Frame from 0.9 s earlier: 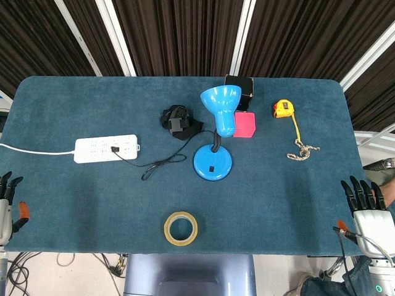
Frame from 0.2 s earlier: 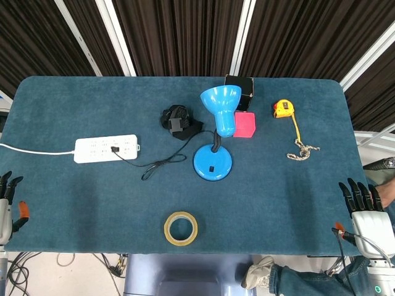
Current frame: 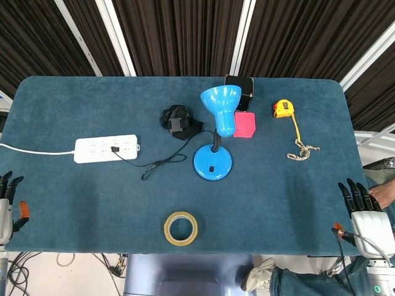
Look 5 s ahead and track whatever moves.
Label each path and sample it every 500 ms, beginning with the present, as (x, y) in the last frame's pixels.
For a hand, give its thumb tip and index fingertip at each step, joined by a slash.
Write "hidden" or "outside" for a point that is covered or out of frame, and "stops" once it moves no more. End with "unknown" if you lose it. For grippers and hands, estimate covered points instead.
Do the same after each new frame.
right robot hand: (336, 223)/(339, 183) (324, 218)/(321, 184) (286, 197)/(278, 168) (247, 190)/(235, 170) (232, 187)/(220, 168) (224, 184)/(213, 167) (223, 183)/(212, 167) (222, 185)/(211, 168) (221, 189)/(209, 171) (220, 192)/(209, 173) (237, 192)/(227, 168)
human hand on the left: outside (379, 230)/(376, 234) (380, 230)/(376, 235) (380, 231)/(376, 235) (380, 231)/(376, 235) (379, 228)/(378, 234) (391, 218)/(378, 228) stops

